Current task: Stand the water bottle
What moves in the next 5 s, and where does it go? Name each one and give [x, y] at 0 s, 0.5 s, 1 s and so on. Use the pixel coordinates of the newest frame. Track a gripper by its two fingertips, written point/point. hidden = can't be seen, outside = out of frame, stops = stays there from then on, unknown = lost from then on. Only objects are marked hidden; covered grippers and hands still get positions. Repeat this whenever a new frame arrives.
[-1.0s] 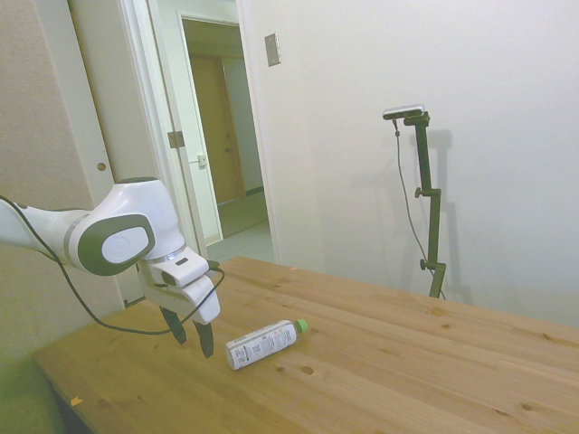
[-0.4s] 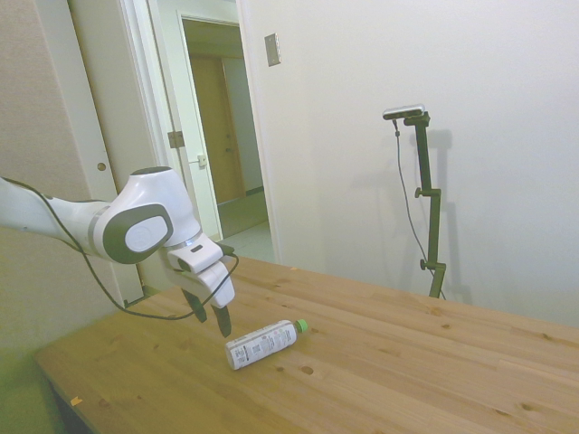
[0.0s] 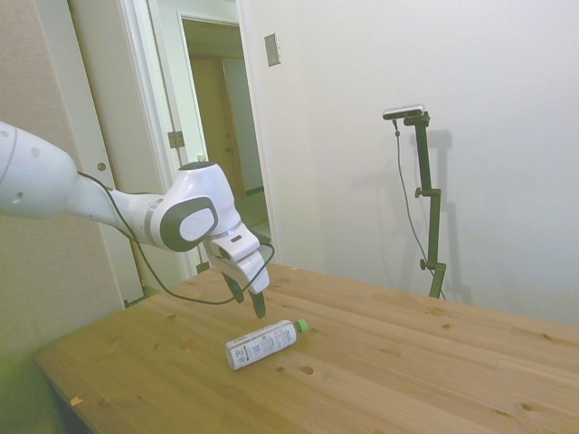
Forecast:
white water bottle with green cap: [264, 344] [264, 344] [264, 344] [264, 344] [264, 344] [265, 347] [261, 348] [264, 310] [299, 286] [342, 271] [361, 266]
gripper: [261, 313]/[242, 299] [293, 312]/[276, 297] [310, 326]/[293, 311] [312, 338]/[295, 323] [311, 340]/[293, 326] [306, 337]/[296, 329] [300, 336]/[295, 332] [295, 294]/[292, 290] [326, 259]/[323, 256] [359, 235]/[358, 232] [367, 235]/[367, 231]

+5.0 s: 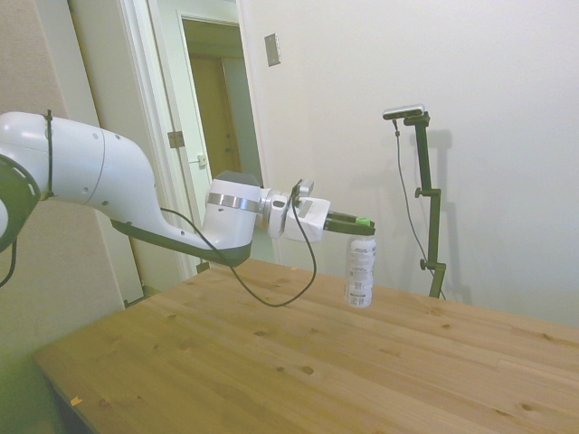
white water bottle with green cap: [361, 266] [374, 274] [384, 270] [385, 276] [387, 281] stops
gripper: [367, 235]/[367, 231] [378, 239]/[378, 236] [387, 237]/[386, 234] [388, 243]/[387, 240] [390, 249]/[389, 246] [390, 249]/[389, 246] [389, 242]/[387, 234] [374, 240]/[372, 227] [325, 262]/[325, 249] [283, 287]/[279, 276] [238, 303]/[225, 298]

